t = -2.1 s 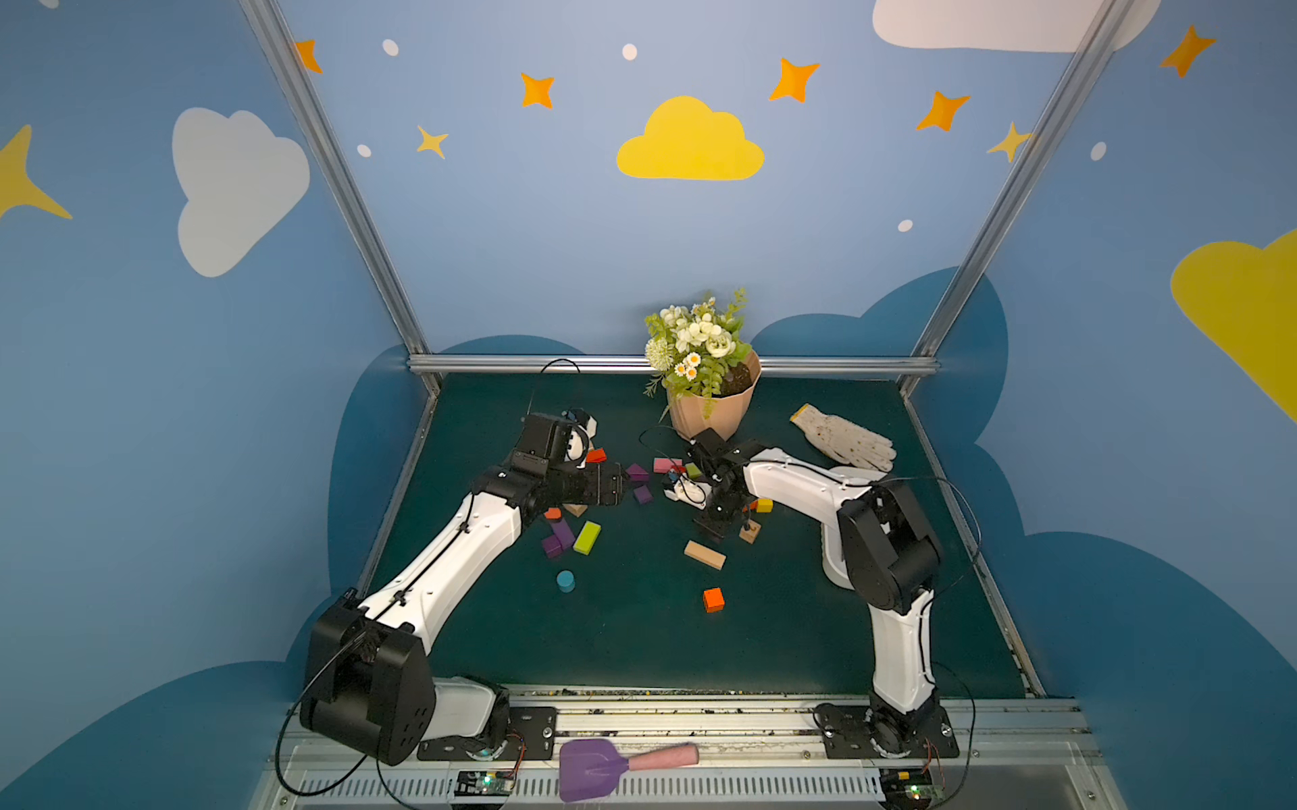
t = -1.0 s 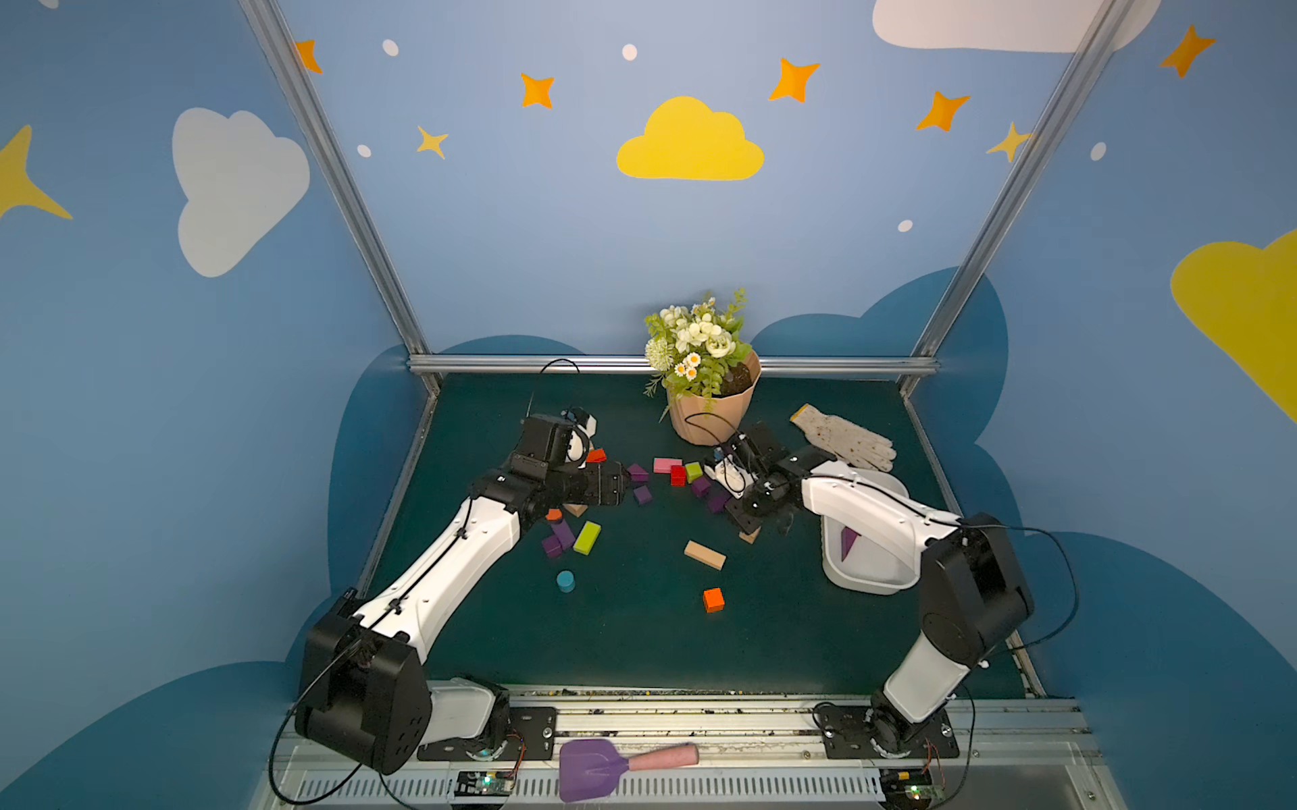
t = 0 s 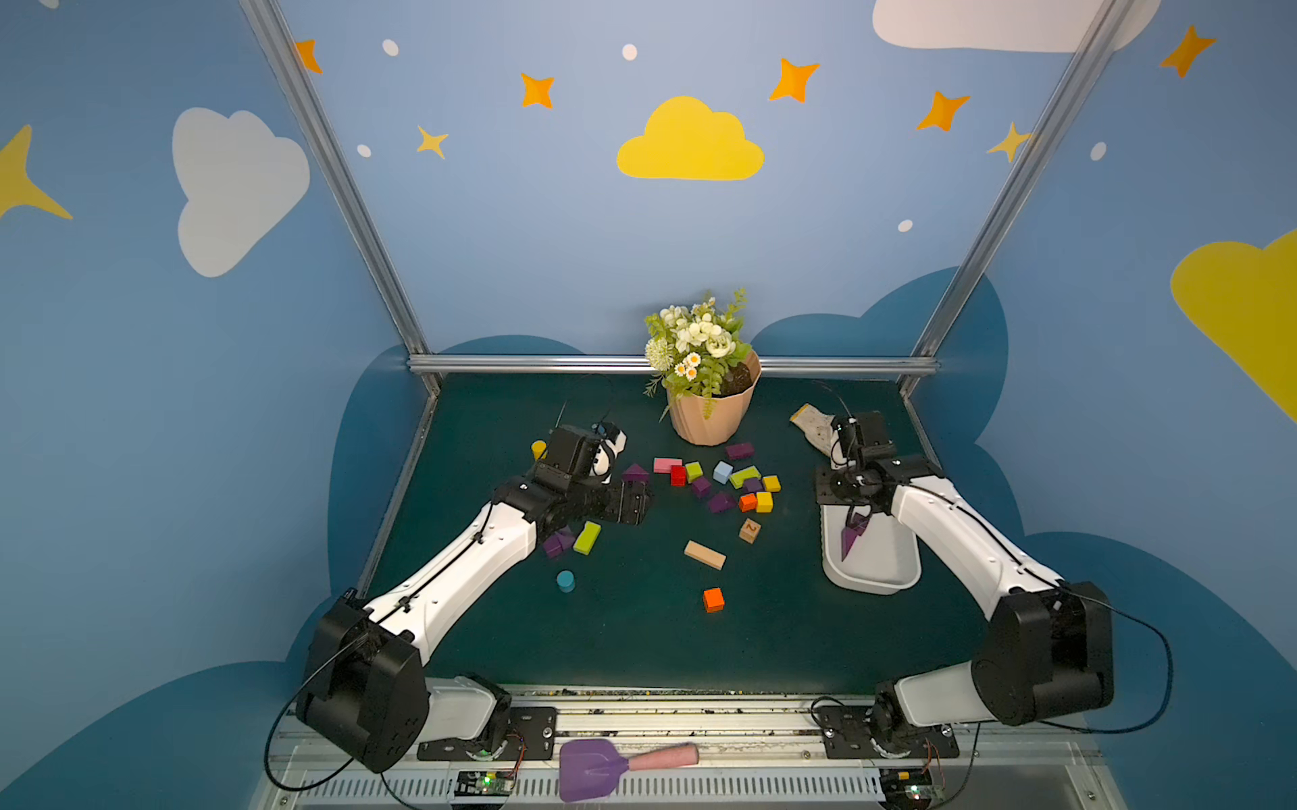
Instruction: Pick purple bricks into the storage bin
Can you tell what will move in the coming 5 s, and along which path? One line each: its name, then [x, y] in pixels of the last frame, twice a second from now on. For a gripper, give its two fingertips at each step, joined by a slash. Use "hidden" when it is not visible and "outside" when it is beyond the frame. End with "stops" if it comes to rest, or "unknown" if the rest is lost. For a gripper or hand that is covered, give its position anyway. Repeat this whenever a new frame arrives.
right gripper: [819, 482]/[823, 502] [830, 490]/[837, 507] [835, 495]/[846, 510] [831, 498]/[847, 510] [827, 498]/[848, 510] [825, 497]/[849, 509] [819, 488]/[840, 504] [788, 475]/[804, 496] [751, 478]/[766, 499] [713, 487]/[728, 506] [701, 492]/[723, 508]

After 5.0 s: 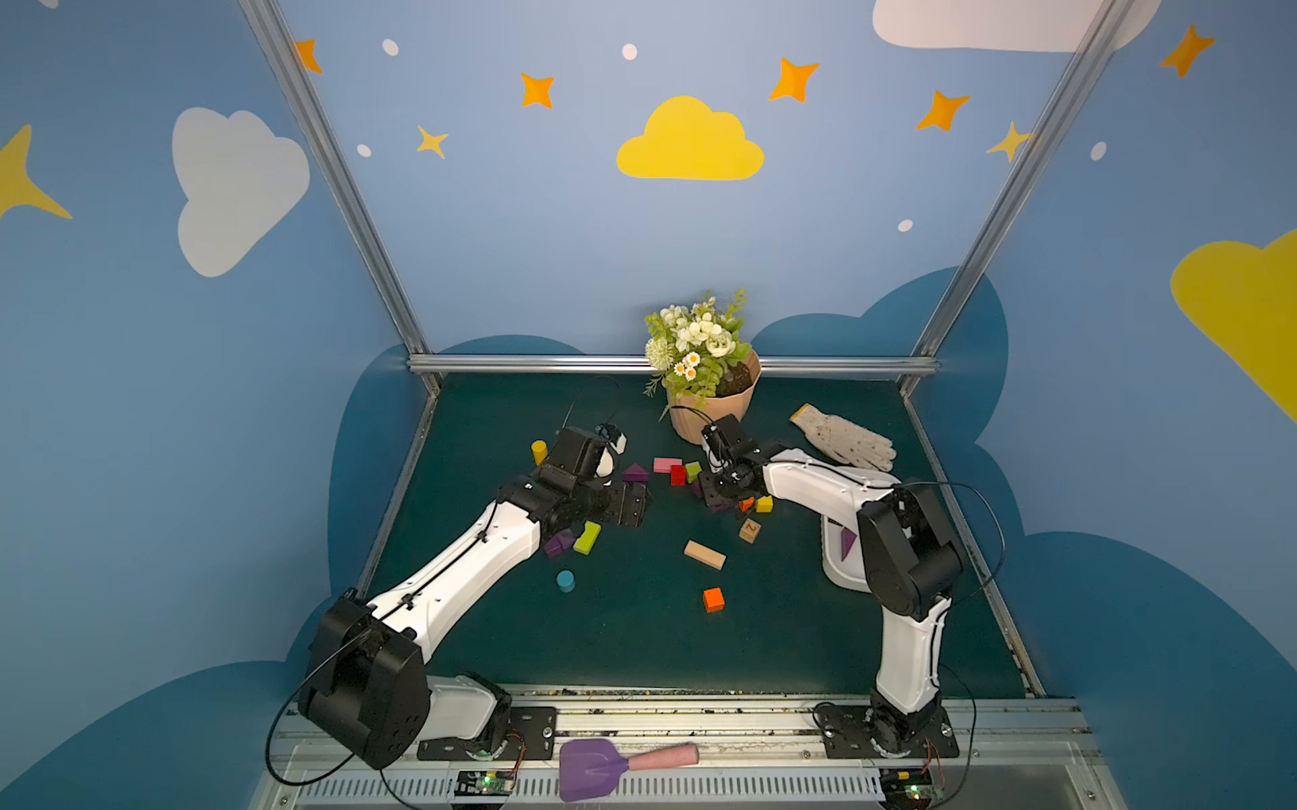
left gripper: [648, 494]/[640, 522] [648, 494]/[640, 522] [647, 494]/[640, 522] [643, 491]/[638, 519] [637, 486]/[633, 514] [631, 481]/[629, 509] [622, 475]/[622, 503] stops
right gripper: [701, 492]/[723, 508] [705, 494]/[726, 508] [697, 511]/[715, 526] [693, 522]/[712, 534] [693, 529]/[714, 537] [693, 535]/[715, 540] [691, 533]/[714, 539] [691, 528]/[713, 535] stops

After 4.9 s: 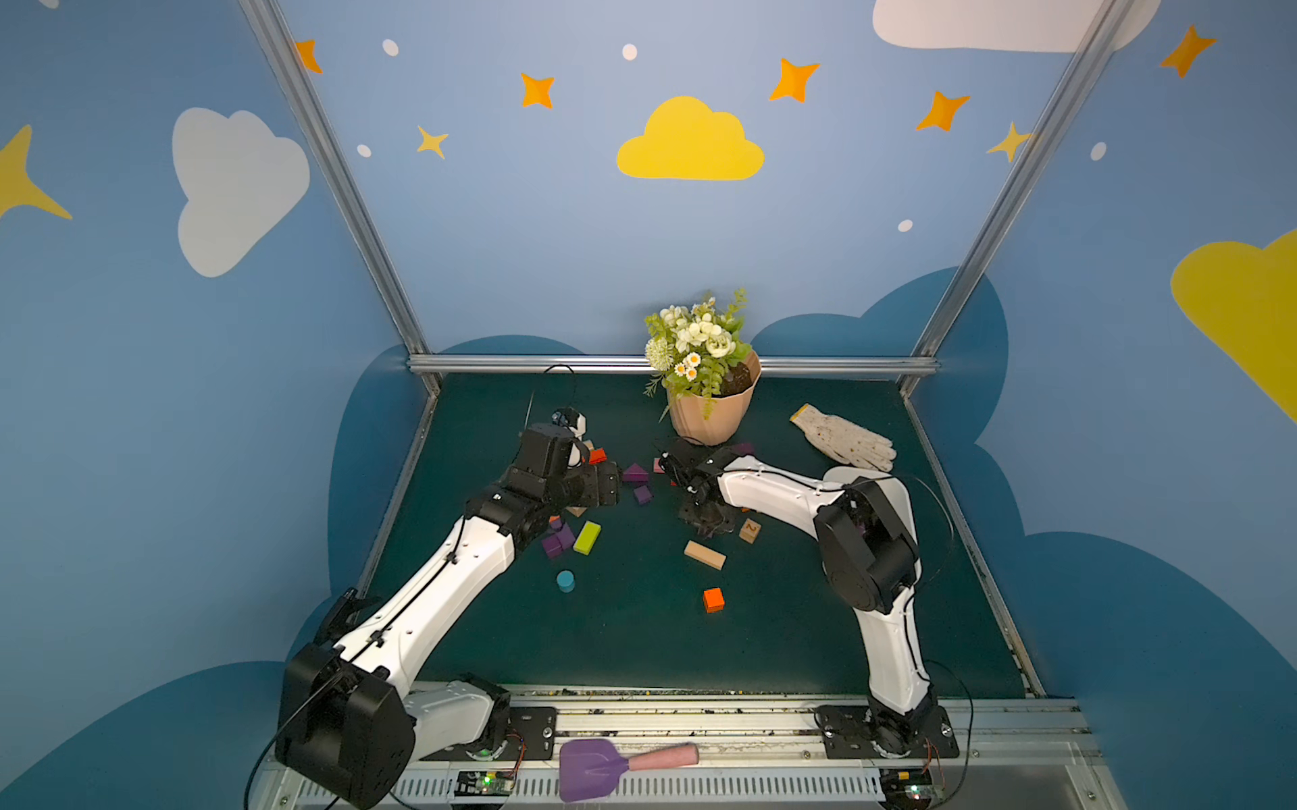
right gripper: [691, 520]/[713, 529] [710, 513]/[732, 521] [766, 514]/[786, 522] [803, 516]/[822, 527] [833, 519]/[852, 532] [856, 517]/[875, 534] [852, 503]/[875, 522] [846, 492]/[868, 512] [821, 470]/[833, 490] [772, 468]/[778, 486] [759, 469]/[765, 487]

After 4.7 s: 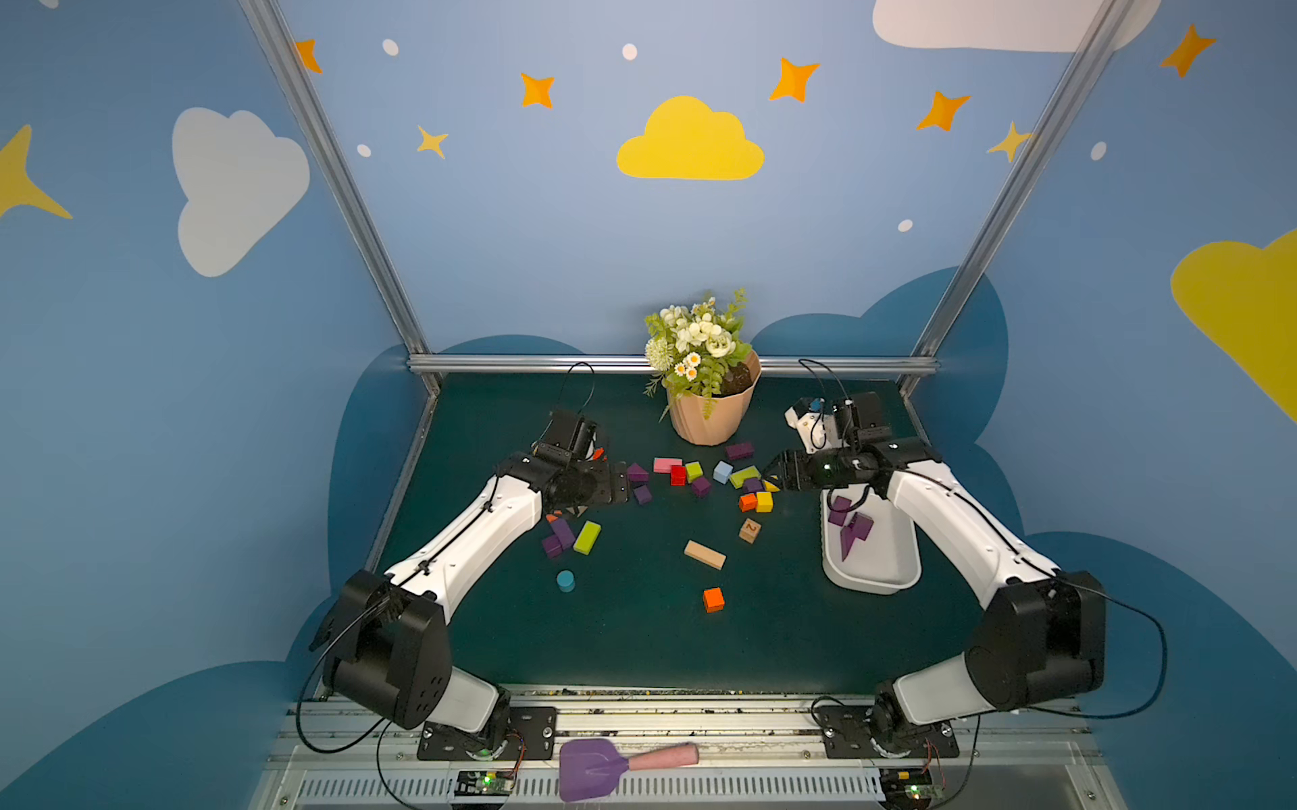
left gripper: [626, 472]/[626, 498] [626, 472]/[626, 498] [626, 472]/[626, 498] [626, 472]/[626, 498] [626, 472]/[626, 498] [626, 472]/[626, 498] [626, 472]/[626, 498] [626, 472]/[626, 498] [626, 472]/[626, 498] [641, 477]/[639, 503] [666, 494]/[659, 522]
right gripper: [766, 468]/[772, 486] [754, 470]/[761, 488] [743, 472]/[751, 490] [743, 475]/[751, 492] [744, 477]/[752, 494] [742, 478]/[750, 494] [743, 478]/[751, 494] [739, 479]/[747, 495] [734, 478]/[742, 495] [743, 478]/[752, 494] [760, 483]/[767, 499]

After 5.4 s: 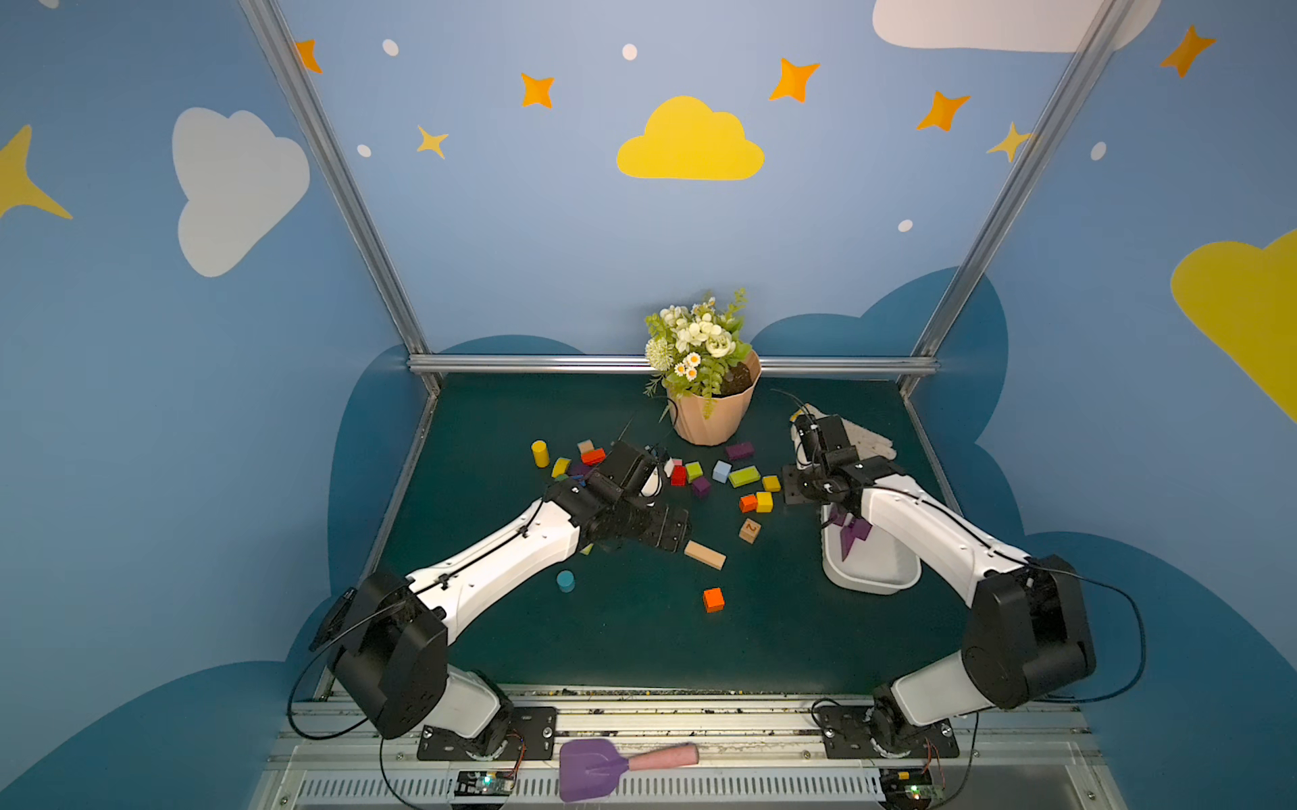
left gripper: [689, 520]/[679, 549] [693, 543]/[675, 571] [675, 534]/[658, 564] [669, 529]/[653, 561] [668, 524]/[651, 558] [662, 520]/[648, 552] [649, 510]/[639, 540] [631, 495]/[627, 524] [620, 488]/[619, 518] stops
right gripper: [786, 482]/[790, 500] [821, 494]/[823, 512] [831, 503]/[838, 519] [841, 503]/[852, 519] [851, 503]/[866, 517] [854, 500]/[874, 515] [839, 477]/[852, 496] [792, 464]/[801, 486] [749, 478]/[760, 500] [719, 497]/[735, 517] [707, 492]/[723, 511]

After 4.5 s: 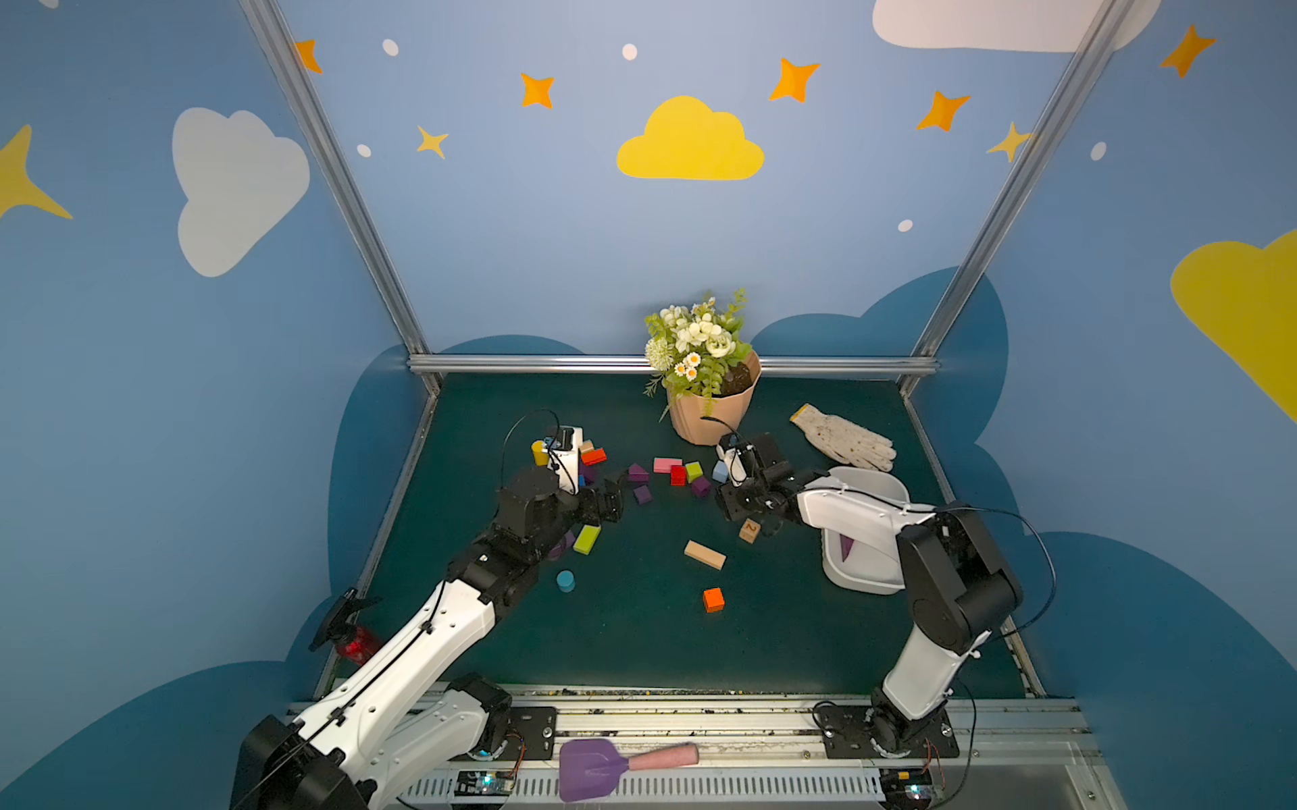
left gripper: [616, 486]/[616, 516] [619, 487]/[617, 518] [622, 488]/[618, 520] [624, 488]/[620, 520] [624, 488]/[620, 520] [624, 488]/[620, 520] [624, 488]/[620, 520] [627, 488]/[622, 521] [634, 492]/[627, 525] [644, 498]/[636, 530] [668, 523]/[654, 554]
right gripper: [717, 498]/[734, 518] [706, 491]/[722, 511] [695, 485]/[711, 503] [695, 486]/[708, 502] [697, 486]/[709, 502] [702, 486]/[714, 503] [712, 492]/[724, 508] [724, 489]/[734, 505] [758, 477]/[766, 494] [793, 473]/[797, 491] [832, 484]/[837, 502]

